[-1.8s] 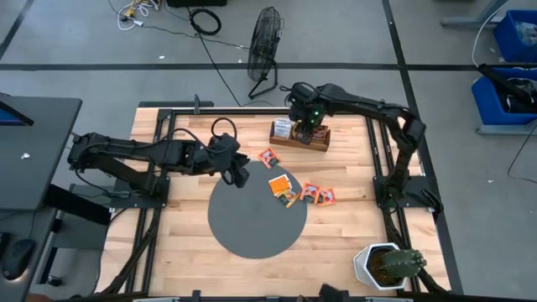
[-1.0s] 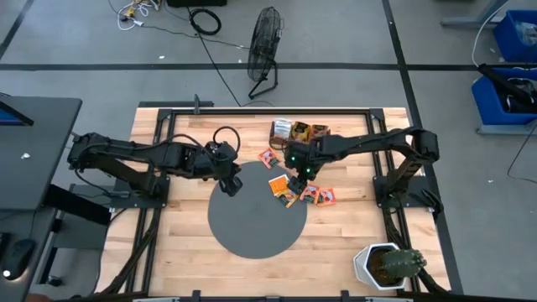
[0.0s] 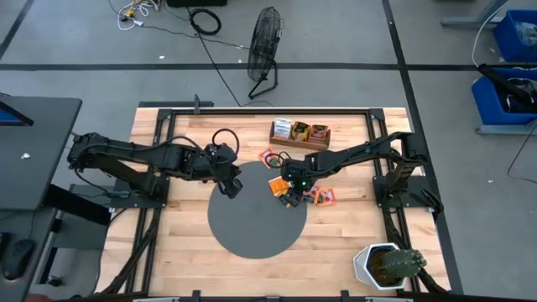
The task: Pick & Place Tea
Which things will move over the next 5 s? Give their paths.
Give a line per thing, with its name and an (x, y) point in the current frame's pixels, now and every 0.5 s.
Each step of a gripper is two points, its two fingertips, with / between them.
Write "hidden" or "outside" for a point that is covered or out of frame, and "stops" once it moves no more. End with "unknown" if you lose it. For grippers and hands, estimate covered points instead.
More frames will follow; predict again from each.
yellow tea packet: (287, 197) (286, 198) (283, 180) (268, 129) (271, 119) (272, 113) (273, 117) (272, 130) (272, 143) (270, 152) (267, 156)
robot's left gripper: (239, 168)/(241, 171) (238, 168)/(241, 171) (240, 166)/(242, 168) (252, 143)/(255, 145) (255, 123)/(265, 134) (255, 111)/(265, 120) (259, 109)/(264, 113) (267, 114)/(267, 114) (265, 132)/(265, 132) (264, 150)/(264, 150) (261, 152)/(261, 152)
robot's right gripper: (291, 196)/(296, 189) (293, 194)/(293, 194) (290, 179)/(290, 179) (274, 134)/(274, 134) (273, 121)/(273, 121) (274, 118)/(274, 118) (274, 117)/(274, 117) (274, 118)/(274, 118) (286, 125)/(288, 119) (273, 142)/(274, 132) (265, 157)/(265, 148)

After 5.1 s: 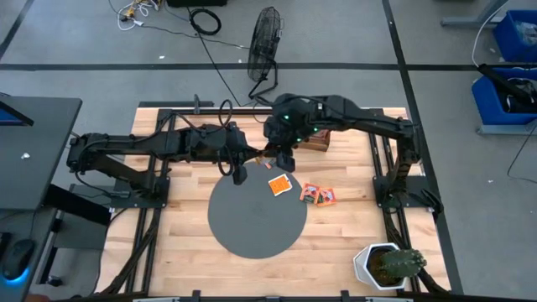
yellow tea packet: (266, 157) (271, 149) (287, 119) (298, 130) stops
robot's left gripper: (261, 153)/(261, 153) (260, 152)/(260, 154) (248, 152)/(250, 157) (248, 152)/(251, 158) (254, 148)/(257, 154) (255, 148)/(257, 153) (255, 148)/(257, 153) (253, 145)/(257, 149) (256, 155)/(262, 159) (260, 148)/(267, 154) (258, 154)/(266, 159)
robot's right gripper: (265, 156)/(266, 149) (268, 146)/(268, 146) (290, 112)/(290, 112) (300, 127)/(300, 127) (303, 126)/(303, 126) (301, 131)/(301, 131) (301, 136)/(303, 130) (306, 134)/(309, 126) (305, 150)/(309, 143) (302, 160)/(306, 153) (302, 161)/(305, 153)

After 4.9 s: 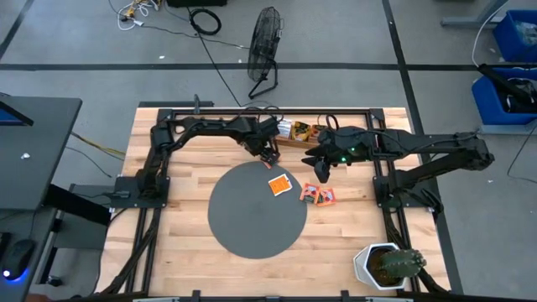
red tea packet: (269, 158) (269, 157) (269, 156) (268, 154) (272, 145) (279, 134) (283, 129) (285, 127) (312, 119) (315, 125) (317, 129)
round gray mat: (258, 210) (258, 210) (258, 210) (254, 218) stops
robot's left gripper: (259, 153)/(267, 158) (258, 153)/(266, 158) (257, 160)/(257, 160) (256, 157)/(256, 157) (265, 142)/(265, 142) (271, 136)/(271, 136) (274, 135)/(274, 135) (273, 133)/(274, 134) (261, 138)/(265, 143) (259, 147)/(263, 152) (254, 151)/(257, 156)
robot's right gripper: (302, 161)/(305, 154) (302, 161)/(305, 153) (302, 160)/(305, 153) (302, 160)/(305, 153) (300, 150)/(305, 145) (288, 132)/(296, 127) (287, 129)/(294, 127) (289, 129)/(289, 129) (319, 119)/(319, 119) (323, 123)/(323, 123) (321, 126)/(321, 126)

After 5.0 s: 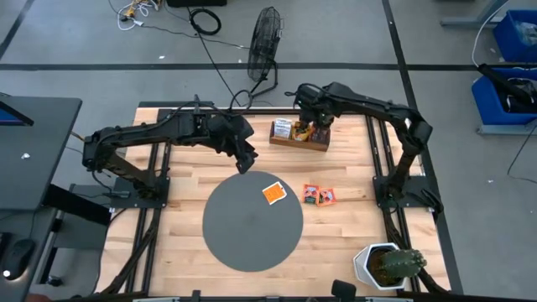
robot's left gripper: (254, 151)/(257, 156) (252, 151)/(255, 157) (252, 151)/(255, 157) (252, 151)/(255, 157) (252, 157)/(254, 163) (240, 162)/(242, 169) (237, 163)/(239, 170) stops
robot's right gripper: (321, 126)/(321, 126) (320, 130)/(320, 130) (319, 132)/(319, 131) (318, 128)/(320, 121) (298, 151)/(301, 145) (280, 183)/(285, 179) (278, 192)/(285, 187) stops

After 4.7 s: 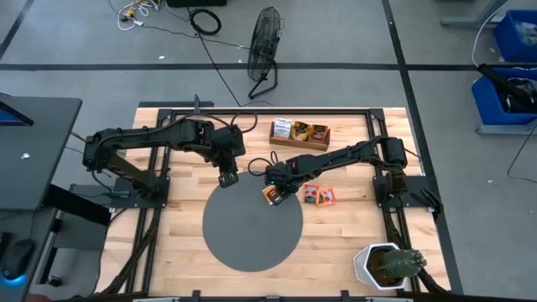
orange and white tea packet: (274, 193) (275, 194) (275, 195) (277, 180) (274, 169) (279, 165) (278, 164) (276, 162) (274, 161) (271, 152) (267, 138)
robot's left gripper: (235, 164)/(237, 170) (235, 164)/(237, 170) (235, 164)/(237, 170) (239, 163)/(241, 169) (255, 164)/(256, 171) (266, 152)/(268, 158) (270, 158)/(270, 165) (270, 155)/(270, 167) (266, 160)/(266, 167) (268, 159)/(268, 159) (262, 137)/(262, 138)
robot's right gripper: (283, 192)/(287, 188) (282, 193)/(286, 190) (285, 192)/(285, 192) (282, 181)/(282, 180) (285, 167)/(285, 167) (291, 163)/(291, 163) (288, 163)/(288, 163) (284, 161)/(284, 161) (284, 161)/(284, 161) (284, 157)/(285, 156) (282, 140)/(288, 137)

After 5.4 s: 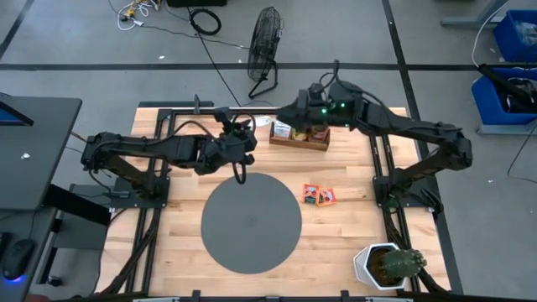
orange and white tea packet: (261, 122) (258, 117) (258, 117) (265, 127) (273, 138) (281, 150) (284, 163) (284, 166) (284, 164) (284, 151) (287, 138)
robot's left gripper: (249, 120)/(250, 121) (248, 116)/(248, 116) (250, 117)/(251, 118) (252, 117)/(255, 122) (237, 122)/(244, 131) (247, 141)/(249, 149) (262, 158)/(263, 167) (271, 157)/(272, 167) (271, 162)/(271, 164) (271, 152)/(271, 152) (280, 132)/(280, 132)
robot's right gripper: (274, 113)/(277, 119) (262, 114)/(264, 121) (262, 112)/(263, 115) (264, 111)/(264, 111) (278, 113)/(278, 113) (286, 146)/(286, 146) (287, 163)/(287, 163) (284, 167)/(284, 167) (284, 167)/(284, 167) (288, 155)/(287, 145) (293, 129)/(294, 114)

